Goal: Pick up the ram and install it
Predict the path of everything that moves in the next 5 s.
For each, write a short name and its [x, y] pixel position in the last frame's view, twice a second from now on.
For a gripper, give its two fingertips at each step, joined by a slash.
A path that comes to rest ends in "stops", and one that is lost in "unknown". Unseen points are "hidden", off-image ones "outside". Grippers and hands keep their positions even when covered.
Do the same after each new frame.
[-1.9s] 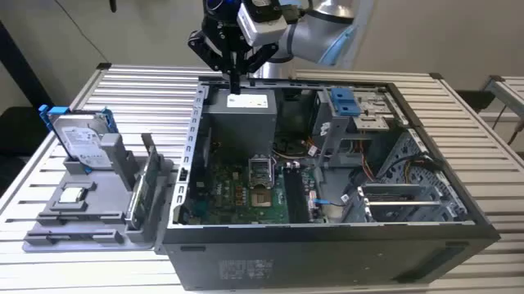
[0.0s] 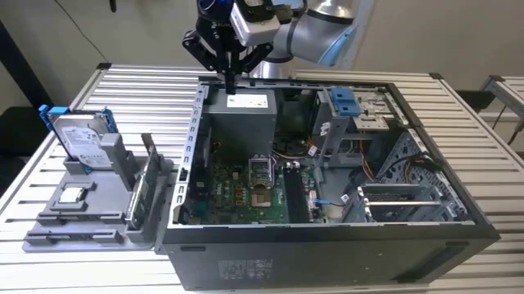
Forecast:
gripper: [232, 92]/[231, 92] [231, 92]/[231, 92] [230, 92]/[230, 92] [229, 92]/[229, 92] [228, 92]/[227, 92] [226, 92]/[226, 92] [223, 92]/[223, 92] [220, 92]/[220, 92] [217, 92]/[217, 92] [213, 92]/[213, 92] [210, 92]/[210, 92]

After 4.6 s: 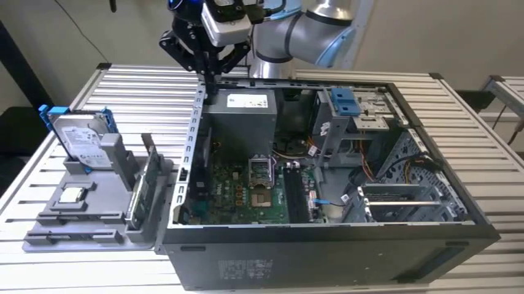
gripper: [213, 92]/[212, 92] [209, 92]/[209, 92] [207, 92]/[206, 92] [204, 92]/[204, 92] [201, 92]/[201, 92] [199, 92]/[198, 92] [195, 92]/[194, 92] [190, 93]/[189, 93] [184, 93]/[183, 93] [176, 95]/[176, 95] [170, 96]/[169, 96]

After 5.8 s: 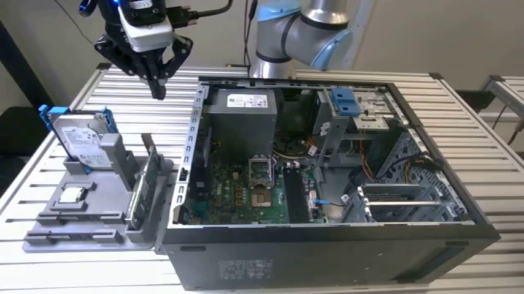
gripper: [161, 97]/[161, 97] [156, 98]/[155, 98] [151, 98]/[150, 98] [146, 99]/[145, 99] [141, 99]/[140, 99] [136, 99]/[135, 99] [130, 100]/[130, 100] [124, 100]/[124, 100] [118, 101]/[118, 101] [111, 101]/[111, 101] [105, 102]/[105, 102]

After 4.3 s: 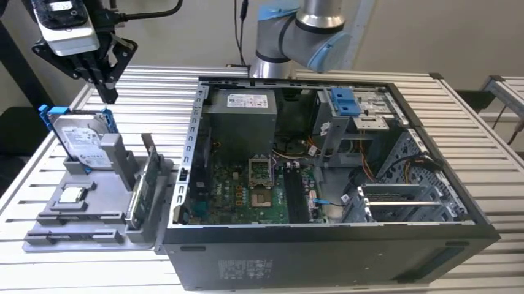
gripper: [114, 101]/[114, 101] [107, 101]/[107, 101] [101, 102]/[100, 102] [90, 102]/[89, 102] [80, 102]/[80, 102] [71, 103]/[71, 103] [64, 103]/[64, 103] [60, 103]/[59, 103] stops

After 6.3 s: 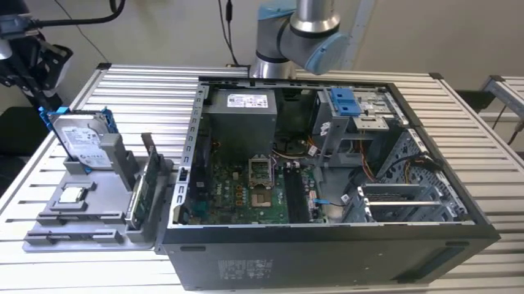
gripper: [56, 109]/[55, 109] [54, 111]/[54, 111] [53, 114]/[52, 114] [50, 118]/[50, 118] [49, 122]/[48, 122] [48, 124]/[48, 124] [48, 127]/[47, 127] [45, 133]/[45, 133] [41, 142]/[41, 142] [37, 152]/[36, 152] [33, 160]/[33, 160]

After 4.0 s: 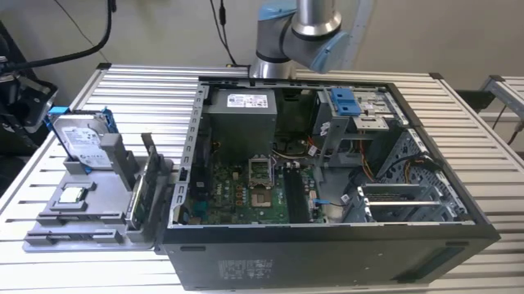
gripper: [41, 142]/[41, 142] [37, 152]/[36, 152] [33, 160]/[33, 160] [30, 168]/[29, 168] [27, 176]/[26, 176] stops

